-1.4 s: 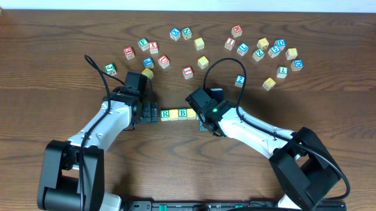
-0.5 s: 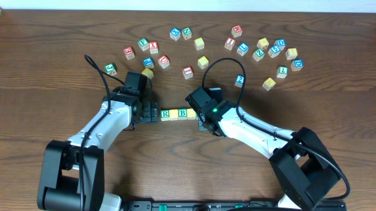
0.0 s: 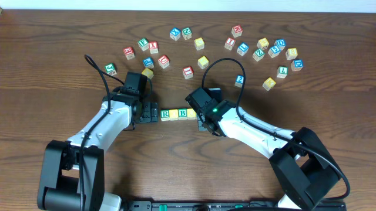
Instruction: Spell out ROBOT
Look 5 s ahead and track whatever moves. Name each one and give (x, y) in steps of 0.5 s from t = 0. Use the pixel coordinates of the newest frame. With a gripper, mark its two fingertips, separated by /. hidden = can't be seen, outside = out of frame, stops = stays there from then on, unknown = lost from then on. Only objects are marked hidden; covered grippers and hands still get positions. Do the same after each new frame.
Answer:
robot's left gripper: (124, 115)/(151, 115) (124, 115)/(151, 115) (124, 115)/(151, 115) (124, 115)/(151, 115) (124, 115)/(151, 115) (124, 115)/(151, 115) (124, 115)/(151, 115) (124, 115)/(151, 115) (124, 116)/(150, 116) (120, 96)/(149, 95) (116, 91)/(147, 90)
robot's right gripper: (210, 120)/(218, 119) (209, 120)/(217, 119) (208, 120)/(217, 119) (210, 119)/(219, 118) (209, 114)/(217, 114) (208, 114)/(217, 114) (207, 114)/(215, 113) (211, 115)/(220, 115) (227, 106)/(236, 107) (226, 83)/(248, 84) (228, 81)/(258, 80)

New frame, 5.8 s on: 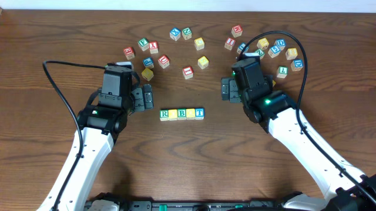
robot's left gripper: (116, 91)/(147, 90) (116, 91)/(147, 91) (113, 102)/(144, 102) (118, 117)/(147, 122) (115, 122)/(144, 127) (110, 118)/(141, 123) stops
robot's right gripper: (228, 82)/(258, 81) (228, 82)/(258, 81) (227, 82)/(257, 81) (227, 82)/(257, 81) (227, 82)/(257, 81) (227, 82)/(257, 81) (227, 82)/(257, 81) (227, 82)/(257, 81) (228, 81)/(257, 80) (251, 72)/(282, 76) (270, 99)/(300, 103)

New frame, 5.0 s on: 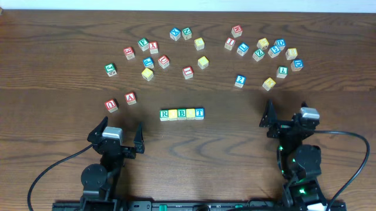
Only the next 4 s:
robot's right gripper: (270, 99)/(300, 103) (267, 116)/(297, 117) (273, 122)/(304, 125) (280, 119)/(312, 123) (283, 117)/(315, 121) stops

